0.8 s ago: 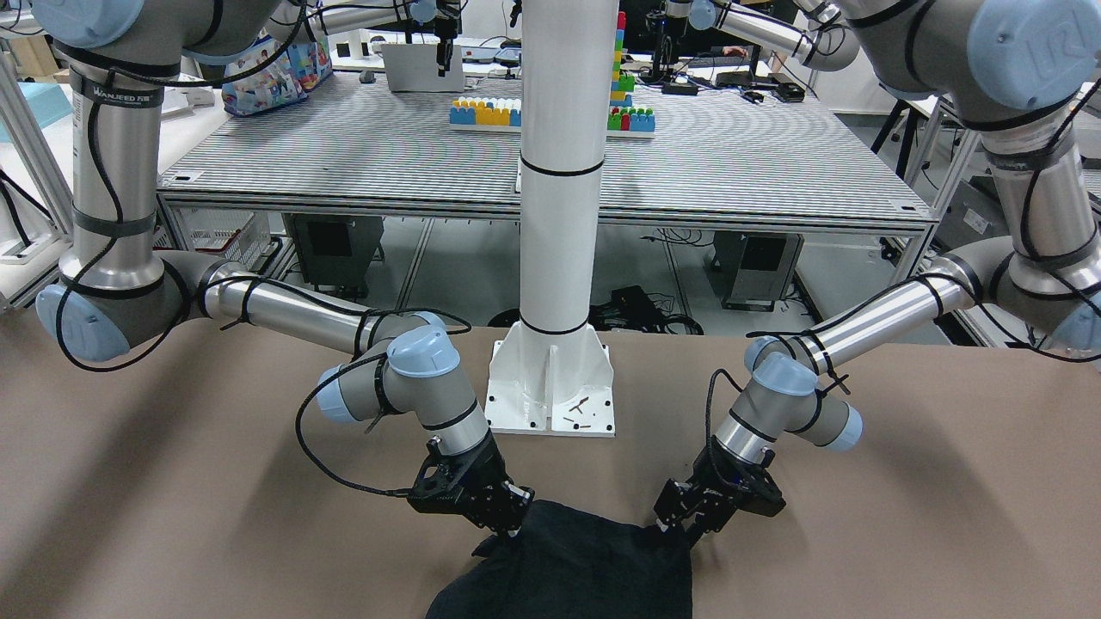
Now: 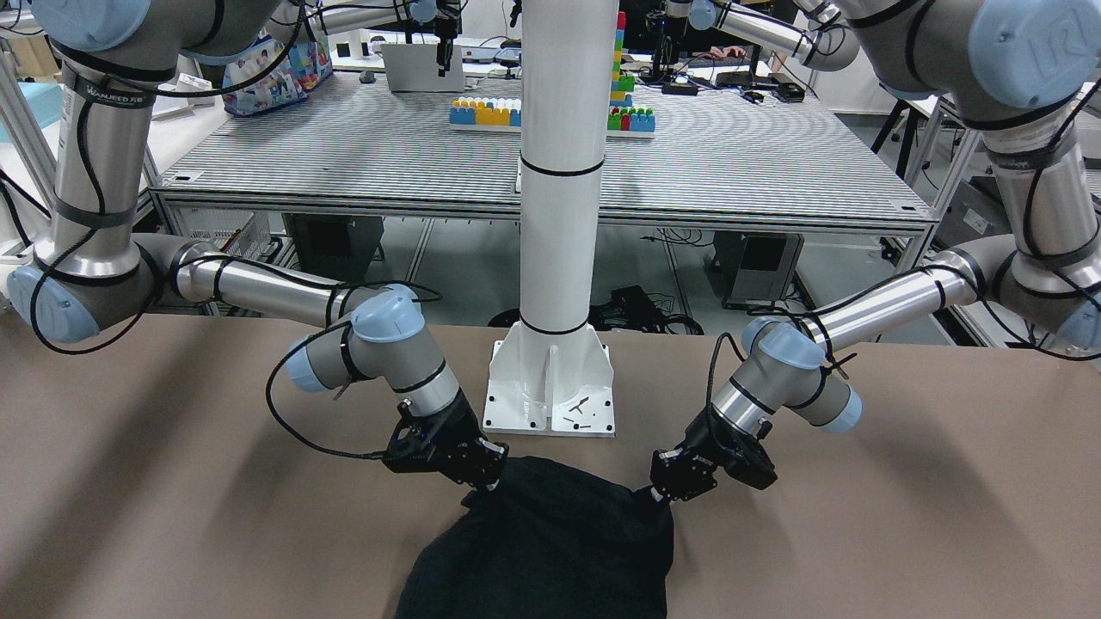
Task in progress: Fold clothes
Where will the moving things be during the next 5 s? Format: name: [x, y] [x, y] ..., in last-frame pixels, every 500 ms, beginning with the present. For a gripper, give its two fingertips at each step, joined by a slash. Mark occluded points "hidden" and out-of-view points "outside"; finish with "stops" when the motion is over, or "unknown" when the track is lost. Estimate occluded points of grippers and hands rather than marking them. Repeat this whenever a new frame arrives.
black garment: [547, 548] [530, 550] [513, 551] [495, 562] [477, 590] [476, 601] [472, 604] [458, 604] [446, 604] stops
left gripper: [489, 490]/[495, 483] [465, 496]/[472, 489] [441, 502]/[448, 495] [426, 527]/[433, 520] [425, 584]/[433, 577] [424, 610]/[432, 605] [431, 617]/[450, 612] [447, 616]/[485, 611] [461, 616]/[514, 610] outside outside
right gripper: [655, 497]/[662, 502] [631, 499]/[638, 504] [607, 501]/[614, 506] [592, 528]/[599, 532] [592, 596]/[600, 598] outside outside outside outside outside outside

